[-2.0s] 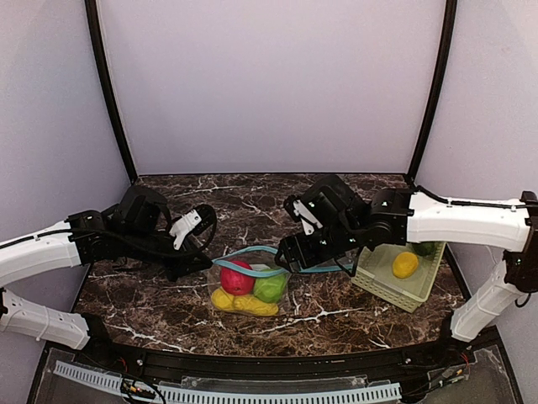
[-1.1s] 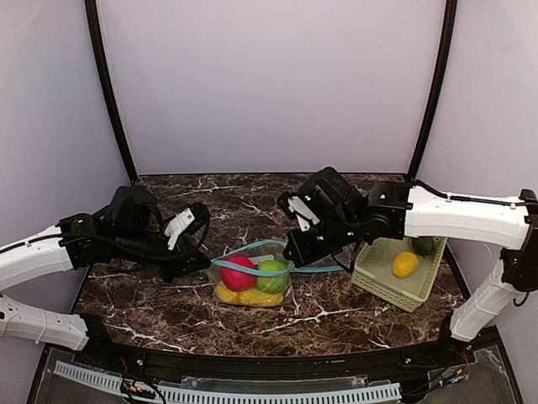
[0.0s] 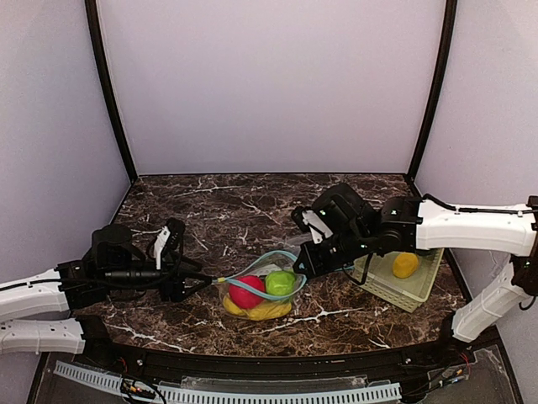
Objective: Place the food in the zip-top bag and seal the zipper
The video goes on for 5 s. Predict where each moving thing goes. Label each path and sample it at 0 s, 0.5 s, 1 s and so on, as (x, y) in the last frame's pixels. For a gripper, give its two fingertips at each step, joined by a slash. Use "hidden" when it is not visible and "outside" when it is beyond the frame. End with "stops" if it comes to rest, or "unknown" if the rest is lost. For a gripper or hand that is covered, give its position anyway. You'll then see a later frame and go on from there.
left gripper: (212, 279)/(211, 283) (211, 272)/(215, 286) (217, 280)/(218, 287) (220, 281)/(220, 287) (221, 281)/(221, 285) (224, 280)/(223, 283) (224, 281)/(225, 292) (223, 283)/(228, 304) (227, 280)/(230, 295) (232, 278)/(232, 285) (232, 277)/(232, 282)
right gripper: (294, 267)/(298, 272) (295, 266)/(299, 271) (296, 266)/(299, 271) (296, 266)/(299, 271) (295, 265)/(298, 270) (293, 262)/(298, 268) (295, 262)/(299, 268) (298, 263)/(302, 269) (297, 264)/(301, 270) (296, 265)/(300, 270) (284, 251)/(292, 258)

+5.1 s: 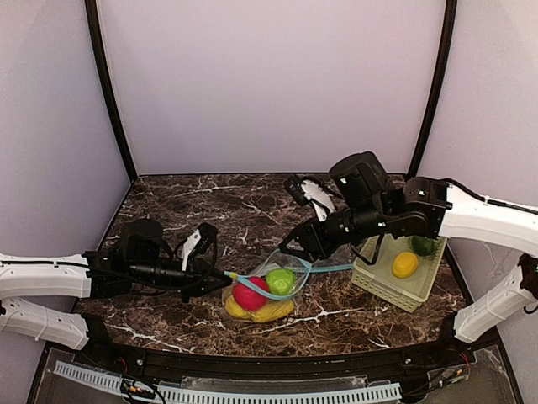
large clear zip-top bag with blue zipper: (264, 288) (261, 290) (260, 292) (260, 292) (259, 291) (257, 290) (257, 290) (253, 285) (250, 283) stops
red apple: (250, 293) (249, 293) (248, 294) (248, 294) (247, 292) (247, 288) (246, 286) (242, 280) (239, 277) stops
round light green fruit: (281, 283) (279, 285) (279, 285) (279, 285) (279, 286) (279, 290) (278, 294) (273, 290) (271, 289) stops
yellow corn cob: (272, 311) (270, 311) (269, 311) (269, 311) (267, 310) (264, 311) (262, 313) (257, 306) (254, 305) stops
lumpy yellow potato: (238, 306) (235, 308) (235, 308) (235, 308) (232, 306) (230, 303) (229, 301) (225, 292) (223, 290) stops
left gripper: (232, 277)/(232, 282) (230, 276)/(230, 281) (229, 276)/(229, 281) (229, 276)/(229, 282) (228, 274)/(227, 279) (225, 269)/(225, 274) (222, 264)/(221, 268) (216, 258)/(215, 262) (213, 254)/(212, 258) stops
right gripper: (280, 246)/(288, 252) (243, 266)/(247, 272) (230, 273)/(232, 278) (228, 273)/(230, 277) (230, 270)/(232, 275) (238, 268)/(240, 273) (250, 268)/(253, 273) (257, 268)/(259, 273) (264, 269)/(266, 274) (273, 271)/(275, 275) (279, 273)/(282, 277)

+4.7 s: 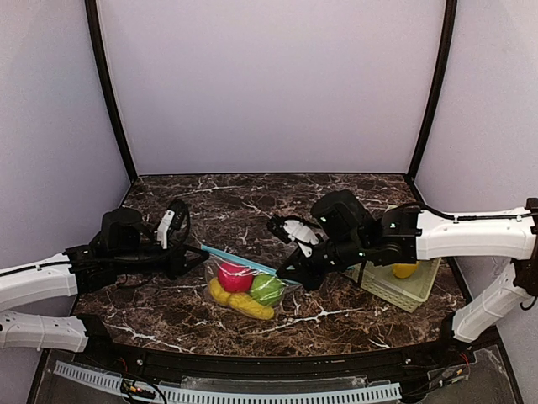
large clear zip-top bag with blue zipper: (246, 283) (245, 283) (242, 283) (241, 284) (235, 282) (228, 276) (205, 256) (192, 253) stops
red apple: (235, 276) (234, 276) (232, 277) (230, 276) (224, 274) (217, 269) (192, 250) (180, 245) stops
round light green fruit: (267, 289) (266, 289) (263, 289) (262, 290) (255, 286) (246, 281) (220, 260) (207, 251) stops
yellow corn cob: (251, 306) (251, 306) (249, 308) (247, 307) (240, 306) (233, 300) (208, 279) (198, 266) (196, 260) stops
lumpy yellow potato: (220, 290) (220, 291) (218, 292) (217, 292) (209, 291) (202, 287) (180, 273) (171, 269) stops
left gripper: (209, 252)/(208, 257) (208, 252)/(207, 257) (206, 253)/(205, 257) (204, 253)/(204, 258) (200, 250)/(200, 254) (194, 245)/(193, 249) (171, 227)/(170, 231) (158, 225)/(158, 230) (152, 212)/(156, 221) (161, 198)/(162, 205) (192, 189)/(192, 193)
right gripper: (277, 272)/(279, 276) (281, 273)/(284, 277) (285, 275)/(287, 280) (287, 277)/(290, 281) (288, 282)/(292, 288) (297, 262)/(302, 269) (320, 251)/(323, 257) (332, 252)/(334, 257) (337, 250)/(340, 256) (346, 248)/(350, 254) (358, 246)/(365, 252)

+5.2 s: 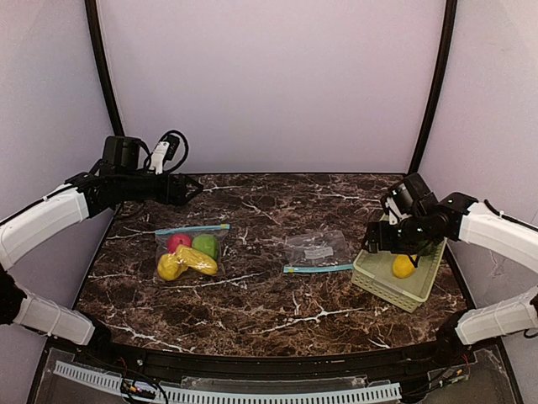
small clear zip-top bag with white label: (317, 252) (317, 252) (317, 253) (317, 255) (316, 253) (305, 248) (294, 254) (287, 267) (280, 282) (280, 293) (276, 282)
left gripper: (203, 185)/(203, 189) (200, 187)/(200, 190) (199, 187)/(199, 190) (200, 187)/(200, 191) (203, 188)/(202, 192) (203, 188)/(208, 201) (224, 220)/(229, 258) (243, 242)/(244, 287) (256, 257)/(256, 303) (264, 255)/(261, 288) (258, 255)/(257, 268)
right gripper: (362, 245)/(370, 252) (310, 246)/(318, 252) (297, 252)/(305, 257) (295, 257)/(303, 261) (297, 252)/(301, 256) (294, 242)/(297, 247) (289, 245)/(291, 249) (282, 257)/(285, 261) (274, 271)/(277, 275) (270, 277)/(272, 281) (288, 253)/(291, 257)

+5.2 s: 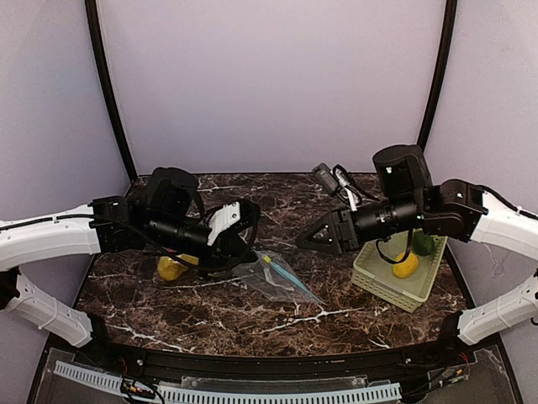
small clear zip-top bag with white label: (275, 277) (276, 286) (277, 295) (279, 288) (279, 286) (277, 306) (269, 308) (266, 309) (263, 302) (248, 282) (233, 261)
left gripper: (256, 255)/(255, 259) (257, 261)/(256, 265) (258, 267)/(257, 271) (258, 265)/(257, 269) (257, 256)/(254, 267) (257, 251)/(252, 275) (259, 260)/(254, 274) (259, 268)/(257, 272) (254, 262)/(253, 266) (239, 235)/(238, 239) (221, 212)/(220, 216)
right gripper: (296, 242)/(299, 246) (280, 255)/(284, 260) (264, 267)/(269, 274) (272, 258)/(275, 263) (282, 256)/(285, 261) (269, 270)/(271, 275) (262, 268)/(265, 274) (262, 268)/(265, 274) (261, 268)/(264, 274) (264, 273)/(267, 278) (267, 279)/(270, 284)

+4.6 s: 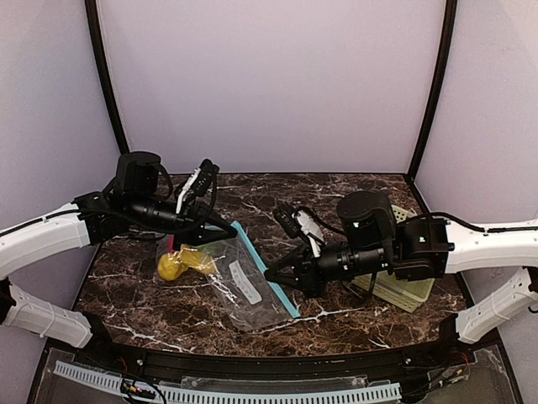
small clear zip-top bag with white label: (246, 279) (232, 260) (227, 255) (252, 267) (258, 287) (259, 293) (258, 296) (264, 292) (300, 261) (283, 264) (263, 268)
left gripper: (237, 231)/(235, 236) (221, 211)/(220, 216) (217, 207)/(216, 211) (236, 231)/(235, 235) (245, 250)/(244, 254) (247, 256)/(245, 260) (247, 257)/(245, 262) (246, 253)/(246, 258) (238, 219)/(246, 234) (252, 239)/(258, 249) (269, 262)/(270, 267)
right gripper: (265, 274)/(267, 279) (268, 280)/(270, 285) (269, 282)/(271, 287) (276, 269)/(281, 275) (277, 264)/(280, 270) (273, 267)/(278, 273) (269, 272)/(274, 280) (272, 268)/(277, 276) (294, 246)/(298, 251) (283, 247)/(286, 253) (268, 251)/(271, 257)

